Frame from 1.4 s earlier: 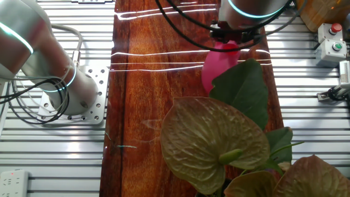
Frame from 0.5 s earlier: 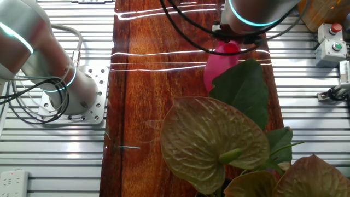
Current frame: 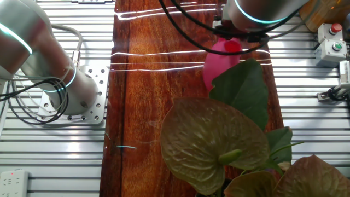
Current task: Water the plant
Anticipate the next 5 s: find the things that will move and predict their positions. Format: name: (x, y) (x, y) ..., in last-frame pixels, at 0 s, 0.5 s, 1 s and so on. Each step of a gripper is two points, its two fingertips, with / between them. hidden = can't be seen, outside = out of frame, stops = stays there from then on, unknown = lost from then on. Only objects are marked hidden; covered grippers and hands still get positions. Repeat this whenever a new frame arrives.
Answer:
pink watering can: (221, 69) (221, 69) (221, 70) (220, 70) (221, 70) (220, 70) (219, 70) (220, 71) (221, 72) (221, 74) (221, 76)

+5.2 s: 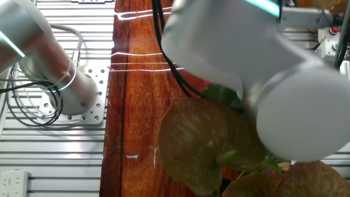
pink watering can: (221, 77) hidden hidden hidden hidden hidden hidden hidden hidden (223, 64) (223, 63)
black two-finger gripper: (225, 48)/(231, 50) (225, 49)/(232, 51) (225, 50)/(232, 51) (225, 50)/(232, 52) (225, 52)/(232, 53) (225, 53)/(232, 54) (225, 53)/(232, 54) (225, 51)/(232, 53) (225, 45)/(232, 47) (224, 38)/(232, 40) (224, 37)/(232, 39)

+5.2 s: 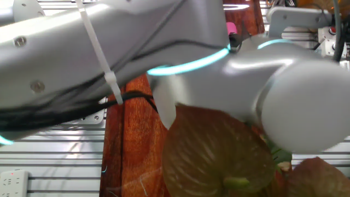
pink watering can: (223, 63) (221, 62) (222, 63) (222, 64) (225, 66) (221, 70) (221, 72) (219, 72) (221, 73) stops
black two-finger gripper: (224, 37)/(231, 39) (222, 38)/(230, 40) (223, 38)/(230, 40) (224, 37)/(232, 39) (228, 36)/(235, 38) (227, 37)/(235, 40) (228, 37)/(236, 40) (228, 37)/(235, 40) (230, 38)/(237, 41) stops

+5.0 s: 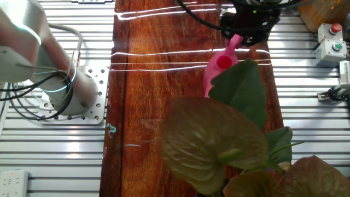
black two-finger gripper: (230, 41)/(237, 43) (227, 41)/(235, 44) (227, 40)/(234, 43) (226, 38)/(233, 42) (226, 36)/(234, 43) (227, 38)/(236, 46) (225, 41)/(235, 49) (224, 40)/(235, 52) (223, 38)/(235, 54) stops

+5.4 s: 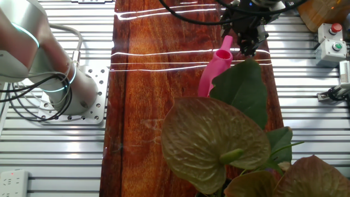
black two-finger gripper: (222, 38)/(237, 55) (215, 37)/(243, 56) (209, 38)/(245, 57) (208, 45)/(243, 58) (209, 49)/(242, 59) (208, 51)/(241, 61) (207, 54)/(242, 62) (205, 56)/(242, 64) (204, 57)/(241, 64) (206, 59)/(237, 65) (208, 62)/(233, 67)

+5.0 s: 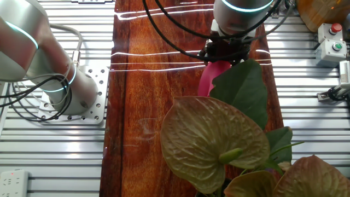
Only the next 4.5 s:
pink watering can: (215, 76) (215, 76) (215, 77) (215, 77) (216, 78) (218, 79) (218, 81) (218, 83) stops
black two-finger gripper: (208, 62)/(233, 67) (210, 63)/(231, 67) (210, 63)/(231, 67) (210, 63)/(231, 67) (212, 63)/(232, 67) (214, 64)/(234, 68) (214, 65)/(234, 69) (213, 67)/(233, 71) stops

